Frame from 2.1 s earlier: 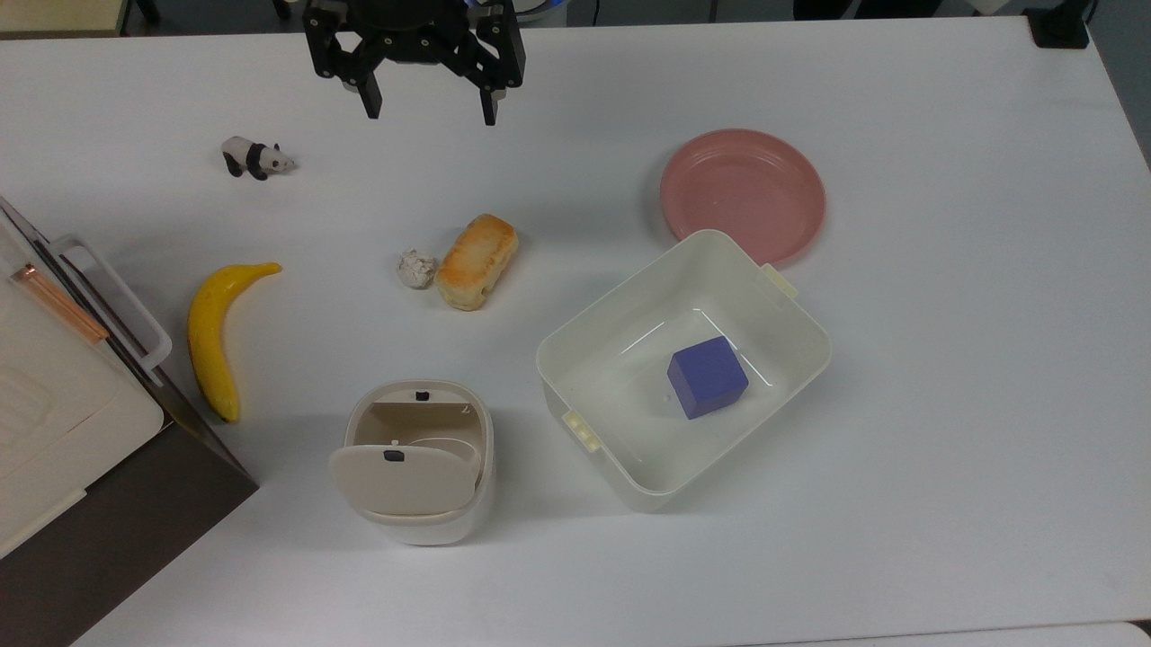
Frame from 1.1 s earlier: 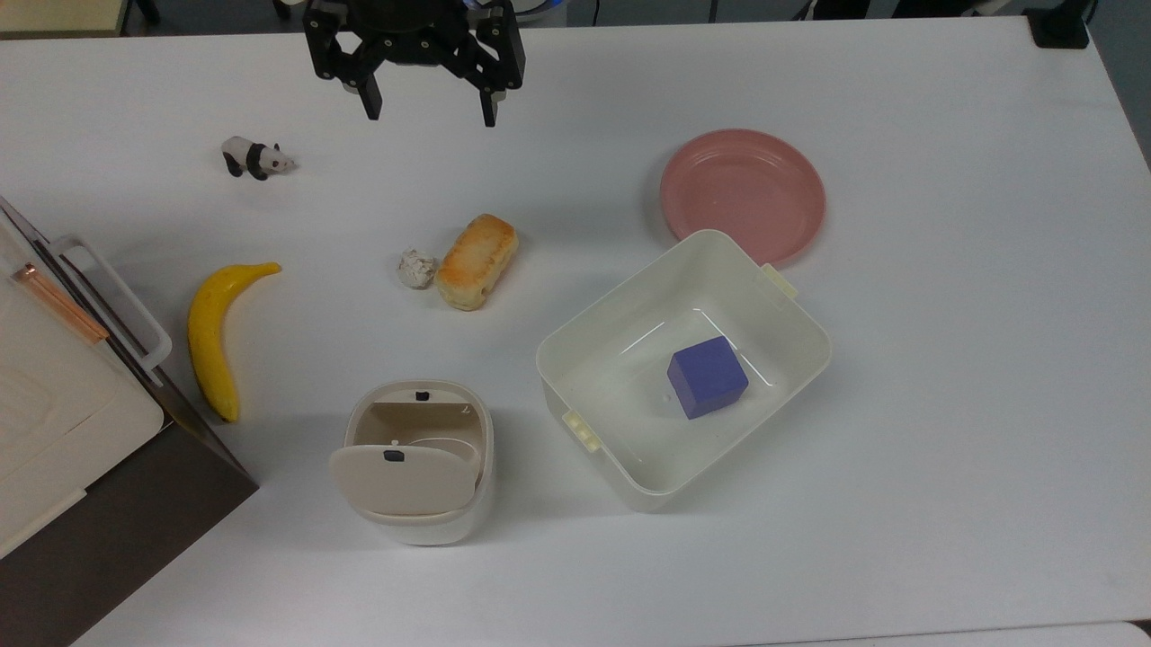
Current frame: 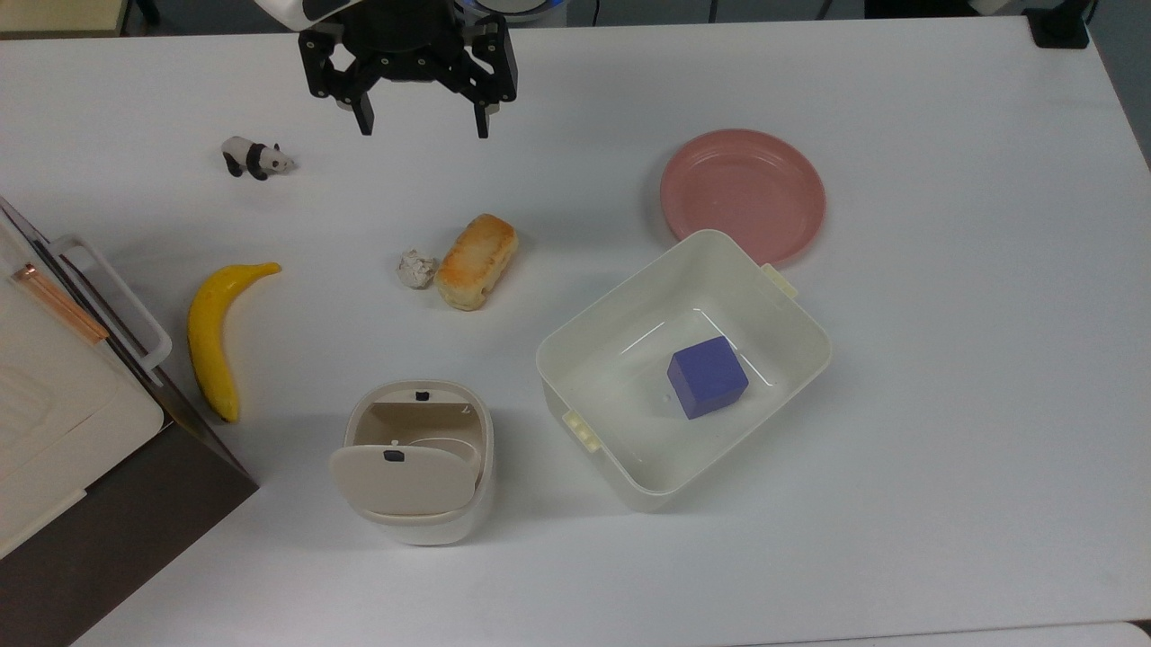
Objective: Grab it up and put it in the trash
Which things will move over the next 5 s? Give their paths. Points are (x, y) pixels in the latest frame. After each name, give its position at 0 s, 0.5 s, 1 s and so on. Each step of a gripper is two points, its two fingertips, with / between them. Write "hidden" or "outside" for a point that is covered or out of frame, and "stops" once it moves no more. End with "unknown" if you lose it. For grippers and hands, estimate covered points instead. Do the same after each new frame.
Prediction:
gripper: (372, 126)/(478, 128) (372, 129)/(477, 130) (373, 130)/(478, 131) (360, 137)/(462, 139) (341, 180)/(436, 184) (334, 209)/(421, 211) (315, 232)/(396, 232) (349, 273)/(425, 270) (366, 277)/(442, 275) (385, 278)/(461, 276) (373, 269)/(449, 269)

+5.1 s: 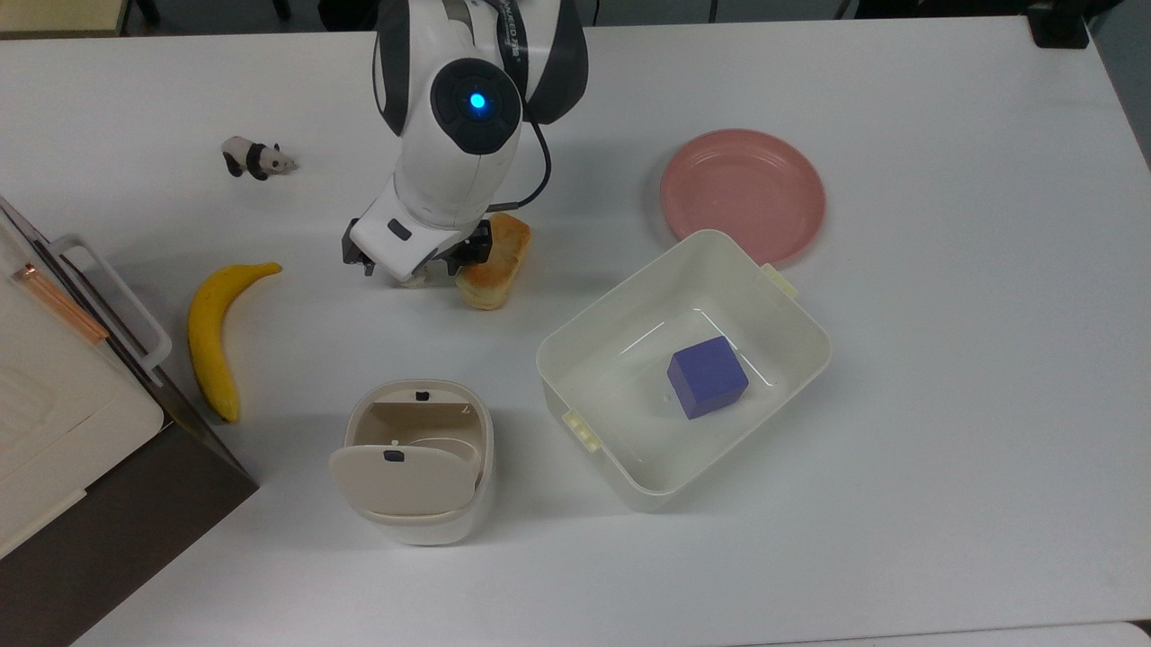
crumpled white paper ball: (415, 270) (414, 270) (414, 270) (410, 270) (404, 272) (402, 278) (401, 288) (395, 344) (398, 374) (420, 411) (422, 427)
gripper: (372, 269)/(448, 268) (373, 263)/(448, 262) (364, 261)/(439, 261) (367, 263)/(432, 264) (387, 266)/(411, 266) (399, 275)/(410, 275) (398, 278)/(410, 278) (393, 334)/(406, 335) (389, 363)/(402, 365) (434, 408)/(448, 410) (417, 421)/(430, 423)

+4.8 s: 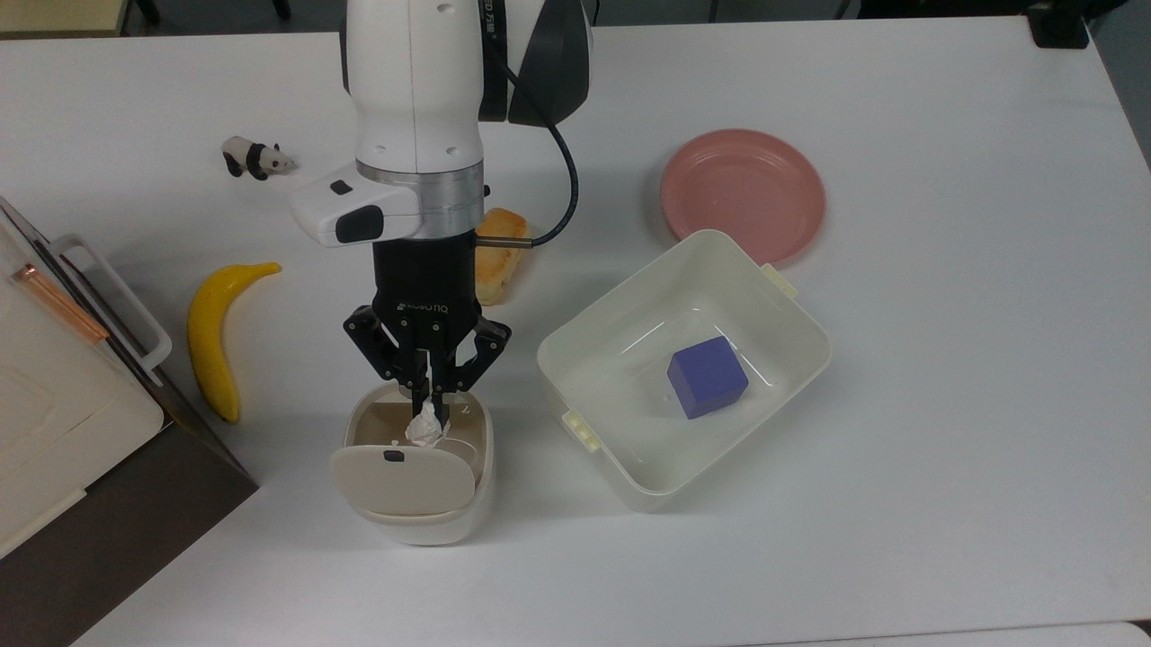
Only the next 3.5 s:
gripper: (426, 419)/(440, 421) (394, 418)/(440, 426) (364, 384)/(463, 399) (393, 245)/(495, 253) (391, 142)/(495, 149) (388, 131)/(493, 139) stops

